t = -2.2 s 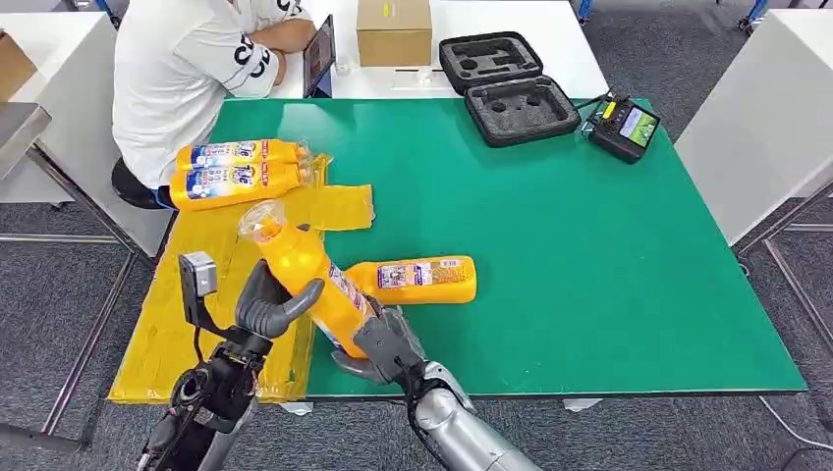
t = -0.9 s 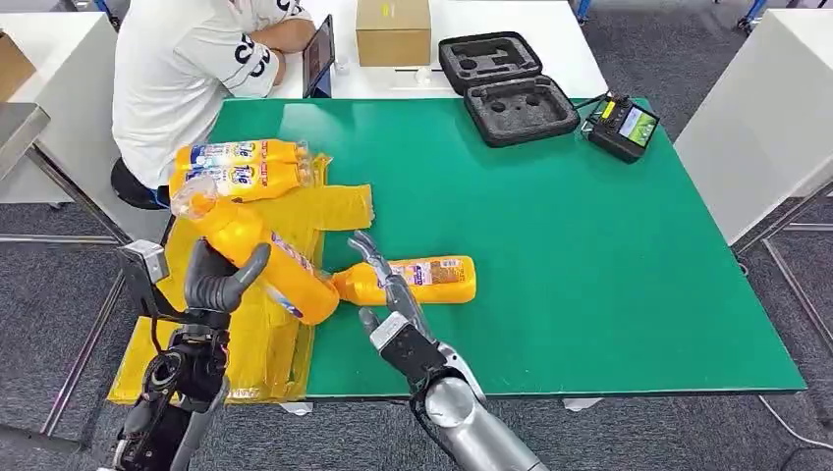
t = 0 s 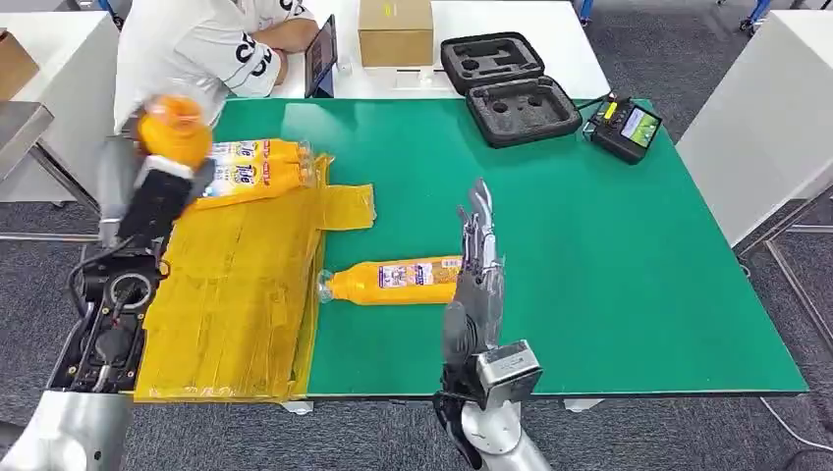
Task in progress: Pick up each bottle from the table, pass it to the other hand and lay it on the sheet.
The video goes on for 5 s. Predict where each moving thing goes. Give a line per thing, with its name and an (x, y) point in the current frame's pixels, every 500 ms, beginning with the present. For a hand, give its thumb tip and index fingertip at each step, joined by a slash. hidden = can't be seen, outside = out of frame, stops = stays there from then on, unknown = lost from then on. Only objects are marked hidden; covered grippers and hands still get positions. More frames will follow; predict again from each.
orange detergent bottle: (167, 156) (174, 212) (181, 268) (178, 277) (197, 284) (213, 277) (219, 258) (233, 226) (242, 219) stops
orange detergent bottle: (401, 281) (401, 281) (401, 281) (401, 281) (401, 281) (401, 281) (401, 281) (401, 281) (400, 282) (396, 287) (384, 295)
left robot hand: (211, 164)/(141, 115) (223, 217)/(183, 174) (234, 269)/(225, 234) (233, 277)/(225, 243) (255, 284)/(249, 241) (259, 264)/(232, 214) (242, 223)/(180, 172) (214, 217)/(129, 163) (204, 217)/(107, 159) (219, 215)/(129, 156) (226, 218)/(143, 161)
right robot hand: (452, 312)/(478, 186) (418, 310)/(471, 186) (384, 308)/(465, 186) (375, 305)/(456, 178) (376, 301)/(457, 179) (374, 304)/(435, 195) (367, 311)/(397, 217) (407, 307)/(413, 232) (435, 303)/(433, 236) (432, 316)/(425, 254) (421, 318)/(409, 270)
human hand on the left: outside outside outside (254, 74)/(263, 83) (224, 62)/(234, 72) (188, 125)/(194, 143) (161, 243)/(159, 276) (148, 112)/(130, 120) (111, 10)/(95, 1) outside outside
human hand on the right: (281, 55)/(280, 82) (279, 55)/(278, 82) (277, 55)/(276, 82) (239, 53)/(239, 73) (198, 36)/(189, 50) (218, 43)/(209, 58) (272, 73)/(271, 90) (281, 74)/(280, 90) stops

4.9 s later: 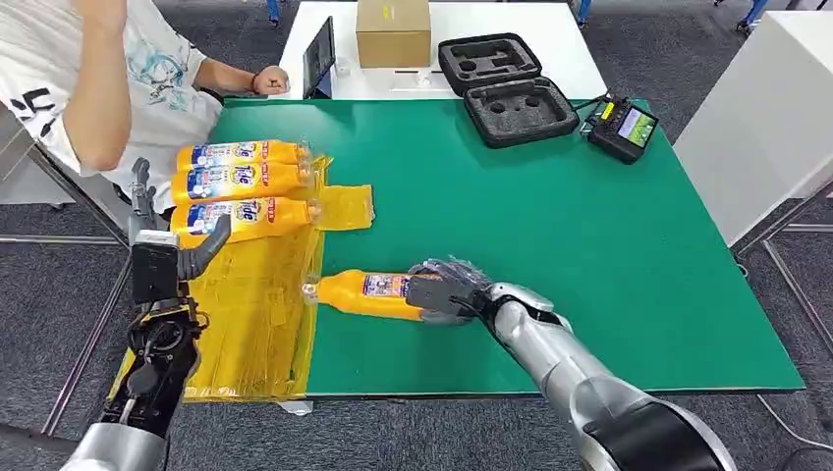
orange detergent bottle: (385, 294) (377, 301) (357, 222) (363, 184) (363, 189) (340, 218) (308, 250) (298, 257) (298, 266) stops
left robot hand: (226, 217)/(143, 160) (226, 220)/(144, 165) (182, 241)/(93, 195) (171, 241)/(97, 200) (211, 239)/(172, 196) (285, 270)/(262, 220) (341, 299)/(320, 244) (334, 290)/(331, 232) (313, 269)/(312, 213) (319, 262)/(318, 216) (321, 264)/(312, 227)
right robot hand: (422, 317)/(410, 269) (416, 320)/(404, 273) (400, 267)/(401, 214) (402, 245)/(412, 187) (400, 250)/(411, 193) (381, 274)/(387, 219) (351, 304)/(354, 246) (337, 314)/(339, 257) (337, 320)/(339, 267) (338, 323)/(346, 263) (331, 330)/(360, 241)
human hand on the left: outside (174, 100)/(197, 109) (194, 124)/(206, 137) (200, 129)/(206, 141) (202, 132)/(207, 144) (203, 135)/(206, 148) (199, 146)/(204, 160) (189, 167)/(199, 179) (186, 185)/(197, 197) stops
human hand on the right: (282, 74)/(284, 90) (282, 74)/(284, 90) (282, 74)/(285, 89) (294, 64)/(299, 67) (301, 56)/(310, 39) (301, 49)/(313, 28) (309, 40)/(320, 29) stops

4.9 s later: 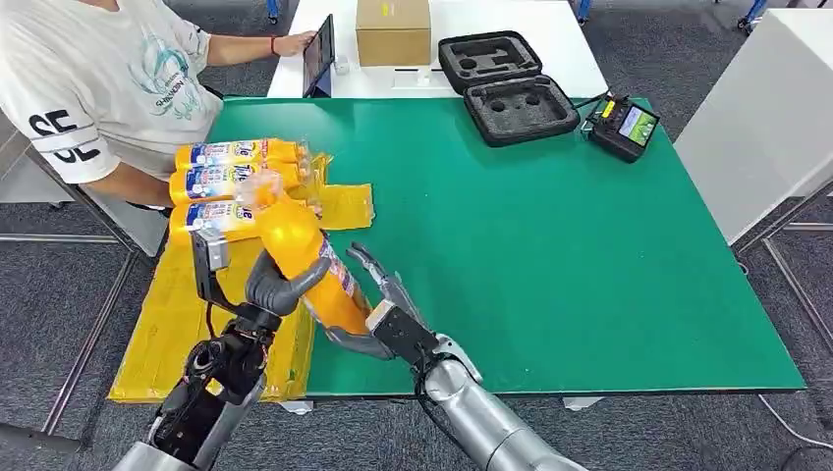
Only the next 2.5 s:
orange detergent bottle: (308, 263) (279, 264) (249, 266) (239, 274) (243, 286) (246, 295)
left robot hand: (327, 263)/(316, 226) (301, 271)/(295, 231) (275, 279)/(274, 235) (270, 290)/(271, 240) (281, 303)/(279, 245) (289, 314)/(286, 250)
right robot hand: (328, 333)/(350, 248) (342, 315)/(399, 213) (355, 297)/(449, 178) (356, 293)/(458, 166) (348, 297)/(441, 170) (341, 301)/(427, 173)
human hand on the right: (307, 43)/(316, 34) (307, 43)/(316, 34) (307, 43)/(316, 34) (305, 55)/(315, 43) (301, 75)/(313, 58) (298, 91)/(311, 70)

